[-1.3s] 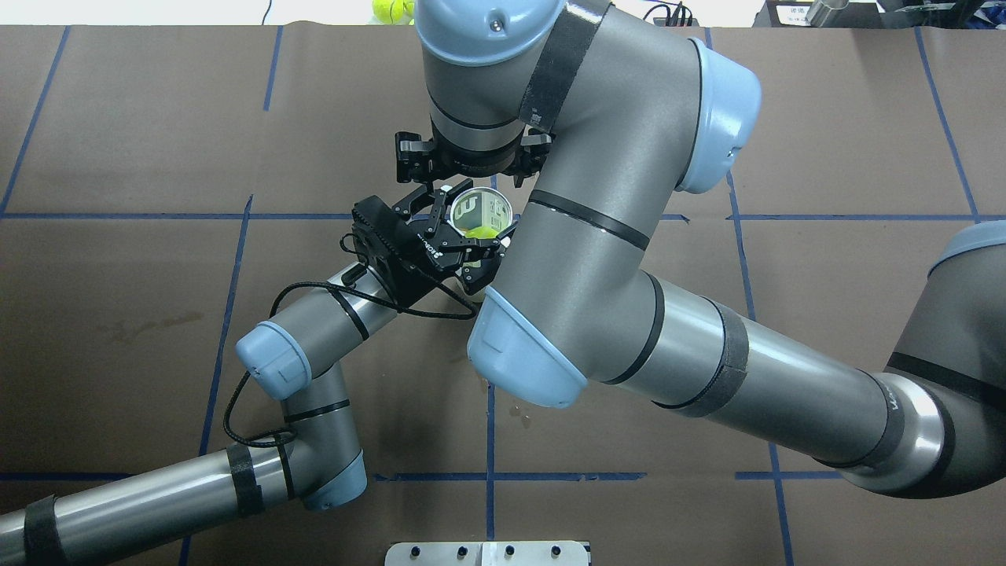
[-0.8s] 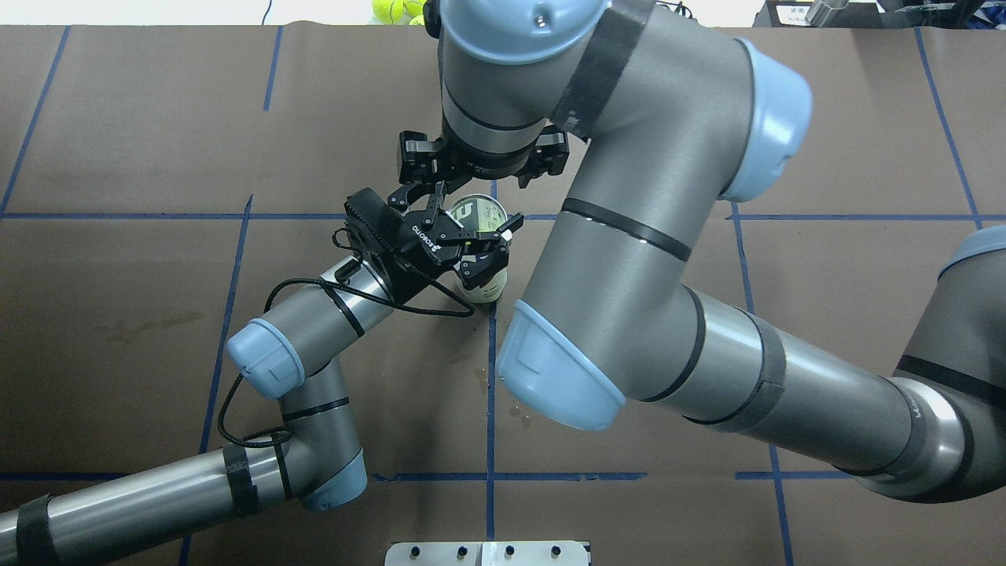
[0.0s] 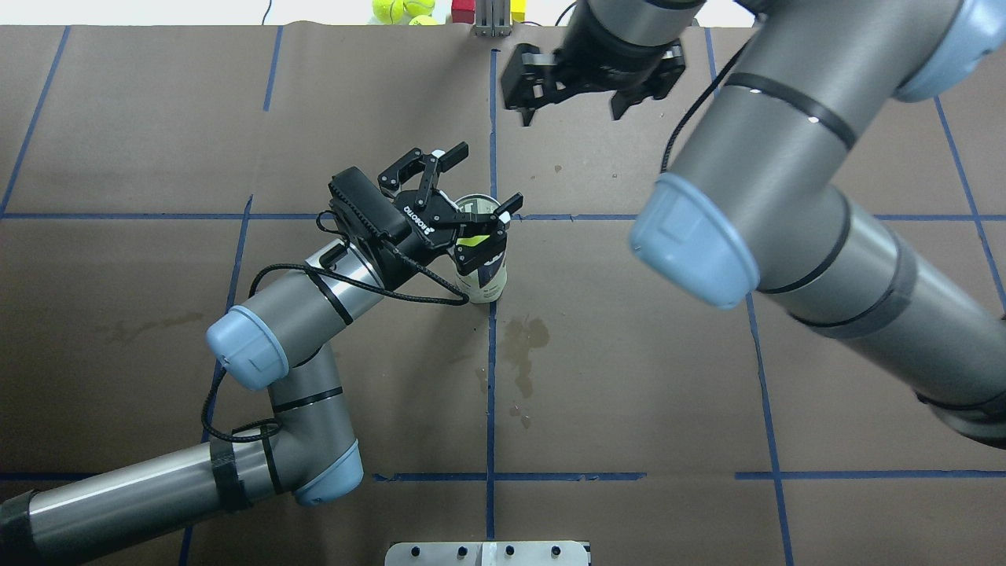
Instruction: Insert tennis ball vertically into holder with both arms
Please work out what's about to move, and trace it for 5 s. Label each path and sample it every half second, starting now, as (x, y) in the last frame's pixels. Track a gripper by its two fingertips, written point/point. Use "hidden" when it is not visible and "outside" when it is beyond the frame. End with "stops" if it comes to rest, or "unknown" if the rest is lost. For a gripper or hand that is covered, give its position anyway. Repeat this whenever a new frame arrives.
robot's left gripper: (473, 147)/(523, 194) (465, 121)/(519, 172) (430, 91)/(484, 148) (345, 50)/(393, 112) (215, 25)/(259, 90) (27, 30)/(78, 85) outside outside outside outside outside
robot's right gripper: (528, 118)/(610, 112) (672, 102)/(746, 83) (875, 107)/(936, 72) outside outside outside outside outside stops

